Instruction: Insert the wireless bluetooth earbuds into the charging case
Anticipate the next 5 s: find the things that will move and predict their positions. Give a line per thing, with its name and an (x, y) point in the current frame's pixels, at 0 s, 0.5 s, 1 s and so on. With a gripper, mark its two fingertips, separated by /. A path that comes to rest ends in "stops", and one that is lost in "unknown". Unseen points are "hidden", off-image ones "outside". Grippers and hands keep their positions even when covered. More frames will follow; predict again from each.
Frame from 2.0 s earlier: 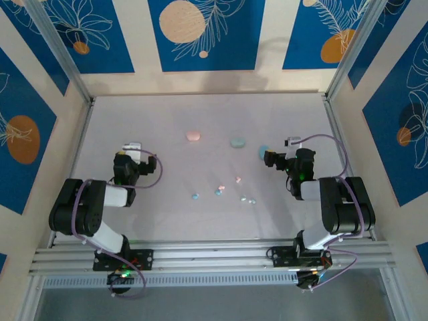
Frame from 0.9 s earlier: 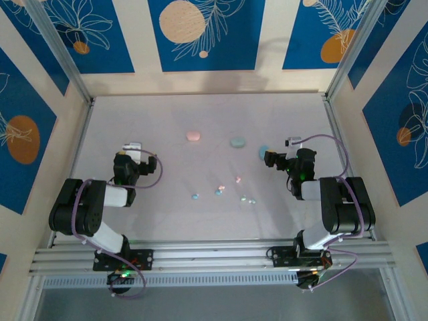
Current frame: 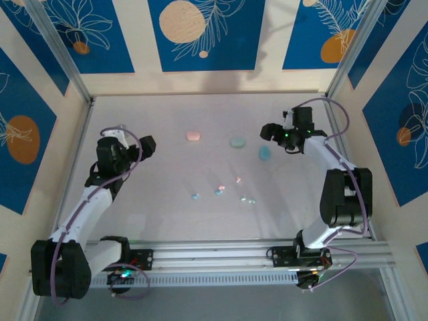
blue charging case: (264, 153) (264, 153) (264, 153) (262, 151) (244, 146) (222, 153) (220, 156) (220, 157) (220, 159) (221, 156) (221, 154)
robot's left gripper: (130, 145)/(150, 138) (156, 161)/(172, 154) (159, 163)/(176, 157) (163, 164)/(178, 158) (175, 158)/(188, 154) (201, 153)/(212, 152) (211, 153)/(219, 152) (214, 153)/(218, 153) (214, 155)/(218, 153) (214, 153)/(216, 151) (216, 151)/(217, 148)
robot's right gripper: (263, 133)/(278, 139) (257, 148)/(271, 152) (257, 151)/(271, 153) (259, 154)/(269, 155) (241, 149)/(248, 147) (218, 161)/(222, 152) (215, 164)/(218, 154) (215, 163)/(219, 153) (220, 166)/(226, 150) (222, 167)/(227, 149) (219, 161)/(223, 148)

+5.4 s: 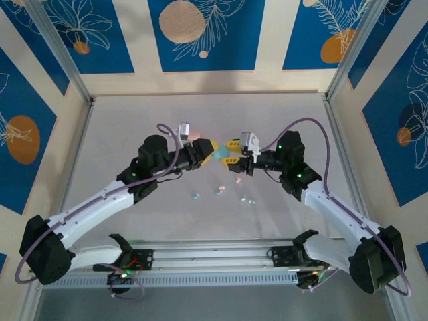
blue charging case: (222, 152) (219, 154) (217, 155) stops
robot's left gripper: (214, 151)/(218, 146) (207, 150)/(215, 166) (212, 150)/(217, 164) (211, 152)/(216, 167) (214, 153)/(216, 163) (213, 155)/(215, 164) (213, 157)/(215, 165) (211, 153)/(213, 160) (210, 151)/(213, 158) (211, 153)/(213, 161) (212, 156)/(214, 163)
robot's right gripper: (221, 158)/(224, 148) (220, 156)/(219, 147) (218, 162)/(216, 153) (218, 161)/(216, 152) (219, 162)/(217, 152) (220, 161)/(219, 149) (218, 147)/(221, 137) (219, 150)/(222, 139) (216, 152)/(219, 142) (212, 148)/(214, 140) (213, 147)/(213, 144)

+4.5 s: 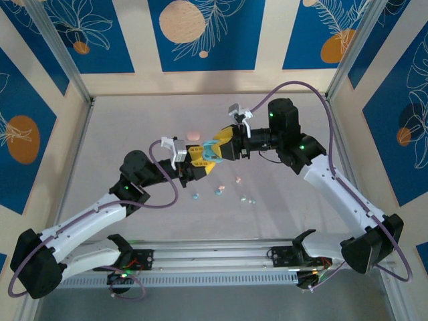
blue charging case: (213, 152) (214, 153) (214, 155) (213, 156) (213, 156) (212, 154) (212, 154) (211, 152) (205, 151) (197, 152) (188, 150)
robot's left gripper: (211, 153)/(213, 161) (212, 156)/(214, 164) (212, 155)/(214, 166) (211, 153)/(215, 168) (211, 152)/(215, 169) (213, 154)/(216, 167) (213, 157)/(215, 165) (212, 155)/(214, 164) (206, 154)/(209, 162) (197, 155)/(201, 163) (190, 152)/(194, 160)
robot's right gripper: (212, 148)/(214, 140) (213, 147)/(213, 144) (213, 149)/(213, 146) (212, 150)/(212, 148) (212, 151)/(212, 148) (211, 149)/(212, 146) (211, 149)/(212, 144) (215, 155)/(218, 140) (248, 134)/(259, 127) (249, 149)/(258, 153) (229, 174)/(236, 176)

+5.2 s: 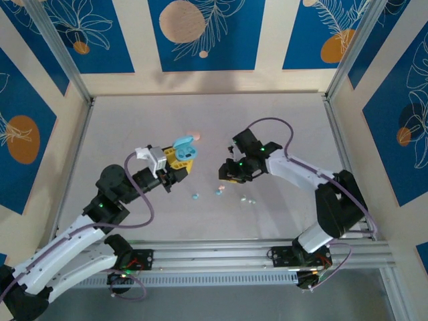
robot's right gripper: (221, 178)/(228, 180) (206, 185)/(213, 184) (208, 188)/(215, 186) (209, 189)/(216, 188) (212, 188)/(219, 187) (212, 189)/(219, 188) (213, 188)/(221, 186) (212, 191)/(220, 188) stops

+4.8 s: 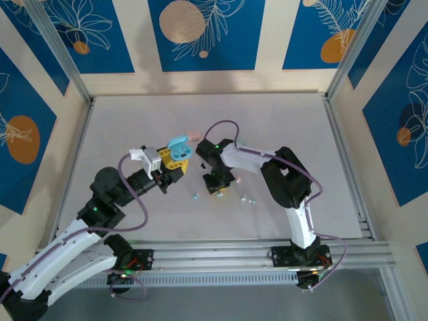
blue charging case: (180, 148) (180, 148) (180, 148) (180, 148) (180, 148) (180, 148) (182, 151) (188, 156) (192, 159) (195, 159) (198, 158)
blue earbud: (219, 194) (220, 194) (221, 195) (221, 195) (218, 191) (217, 177) (217, 161) (215, 157) (216, 155) (217, 156) (201, 162)
robot's left gripper: (181, 151)/(186, 158) (181, 151)/(186, 158) (181, 151)/(186, 158) (181, 151)/(186, 158) (181, 151)/(187, 158) (181, 150)/(186, 157) (183, 153)/(188, 160) (189, 158)/(193, 166) (192, 161)/(197, 168) (194, 160)/(199, 168) (198, 160)/(202, 167)
robot's right gripper: (214, 192)/(219, 190) (216, 194)/(221, 191) (216, 195)/(222, 192) (216, 194)/(222, 192) (217, 194)/(221, 192) (212, 167)/(216, 168) (215, 155)/(216, 158) (214, 151)/(214, 154) (214, 147)/(214, 151) (216, 151)/(216, 154) (199, 158)/(201, 159)

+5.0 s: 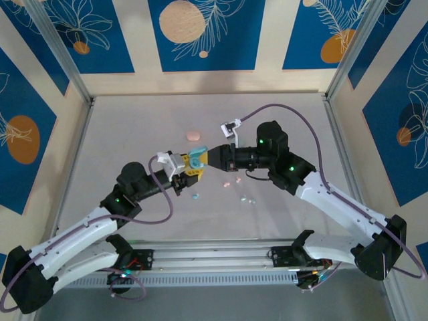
blue charging case: (198, 158) (199, 159) (198, 159) (198, 159) (196, 157) (190, 154) (180, 150) (172, 148) stops
blue earbud: (201, 162) (195, 162) (193, 164) (193, 165) (193, 164) (190, 161) (183, 158) (175, 154) stops
robot's left gripper: (198, 159)/(202, 167) (199, 160)/(203, 168) (199, 160)/(203, 167) (199, 160)/(203, 167) (198, 160)/(202, 167) (194, 157)/(198, 164) (180, 152)/(186, 159) (173, 149)/(179, 157) stops
robot's right gripper: (200, 158)/(202, 159) (193, 159)/(196, 160) (192, 160)/(195, 159) (192, 160)/(196, 159) (190, 158)/(198, 156) (201, 160)/(209, 156) (227, 161)/(235, 163) (187, 181)/(196, 180) (187, 192)/(194, 190) (190, 198)/(197, 195) (192, 198)/(197, 195)

